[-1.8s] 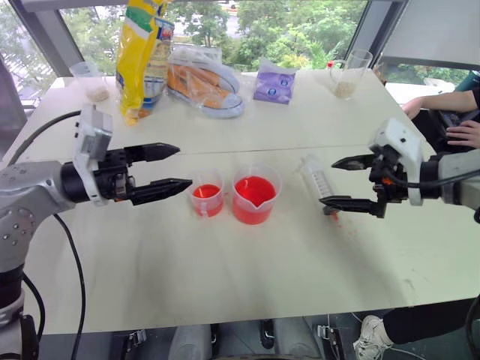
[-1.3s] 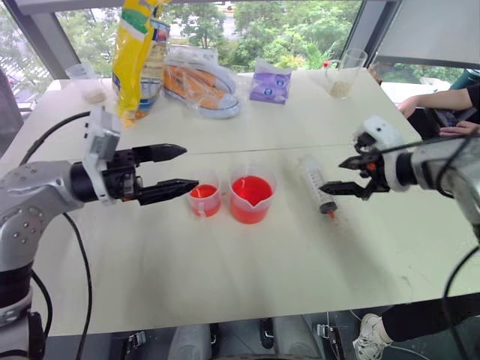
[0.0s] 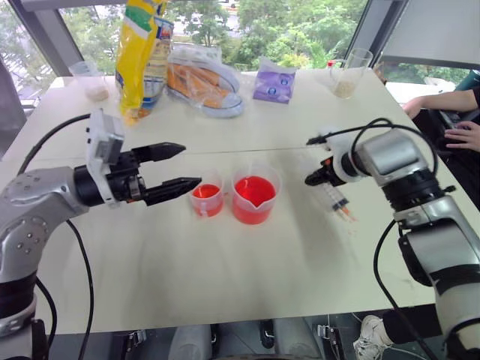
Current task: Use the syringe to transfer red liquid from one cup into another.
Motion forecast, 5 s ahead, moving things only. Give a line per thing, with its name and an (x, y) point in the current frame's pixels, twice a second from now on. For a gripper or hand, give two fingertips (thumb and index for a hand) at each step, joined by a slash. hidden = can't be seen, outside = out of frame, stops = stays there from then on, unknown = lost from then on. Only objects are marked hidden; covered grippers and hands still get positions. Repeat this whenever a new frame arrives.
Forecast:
clear plastic syringe: (324, 186) (296, 152) (264, 137) (257, 152) (252, 163) (251, 165) (250, 166) (250, 167) (251, 161) (251, 159) (251, 154)
left gripper: (186, 148)/(202, 179) (192, 130)/(206, 163) (200, 112)/(212, 147) (220, 113)/(234, 144) (233, 114)/(247, 142) (240, 117)/(252, 139) (248, 120)/(256, 135) (251, 127)/(254, 131) (253, 116)/(256, 121) (253, 113)/(256, 118) (247, 104)/(255, 118)
right gripper: (316, 174)/(305, 182) (294, 140)/(278, 148) (268, 122)/(247, 133) (260, 139)/(240, 151) (255, 150)/(235, 163) (253, 152)/(234, 166) (252, 154)/(233, 168) (252, 155)/(233, 169) (253, 148)/(234, 164) stops
hand on the right: (456, 124)/(445, 131) (458, 123)/(444, 130) (457, 123)/(441, 130) (451, 125)/(441, 132) (445, 127)/(439, 134) stops

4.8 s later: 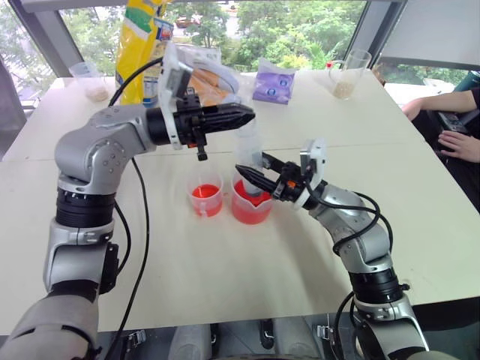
clear plastic syringe: (251, 158) (253, 148) (251, 110) (228, 108) (210, 126) (196, 141) (194, 144) (193, 146) (198, 128) (210, 114) (321, 126)
left gripper: (253, 110)/(256, 115) (239, 94)/(253, 121) (181, 69)/(200, 99) (177, 68)/(191, 90) (185, 76)/(193, 89) (191, 85)/(194, 90) (190, 90)/(193, 96) (189, 96)/(192, 102) (179, 92)/(199, 120) (156, 99)/(175, 125) (175, 124)/(193, 153)
right gripper: (254, 151)/(235, 166) (257, 143)/(237, 157) (256, 106)/(233, 121) (233, 101)/(209, 118) (214, 119)/(192, 136) (199, 133)/(179, 151) (197, 133)/(176, 150) (195, 133)/(174, 150) (203, 114)/(181, 130) (215, 97)/(192, 108) (317, 113)/(305, 119)
hand on the right: (443, 131)/(439, 137) (443, 128)/(437, 134) (453, 120)/(445, 127) outside outside outside outside outside (478, 122)/(477, 126) (459, 124)/(446, 125) outside

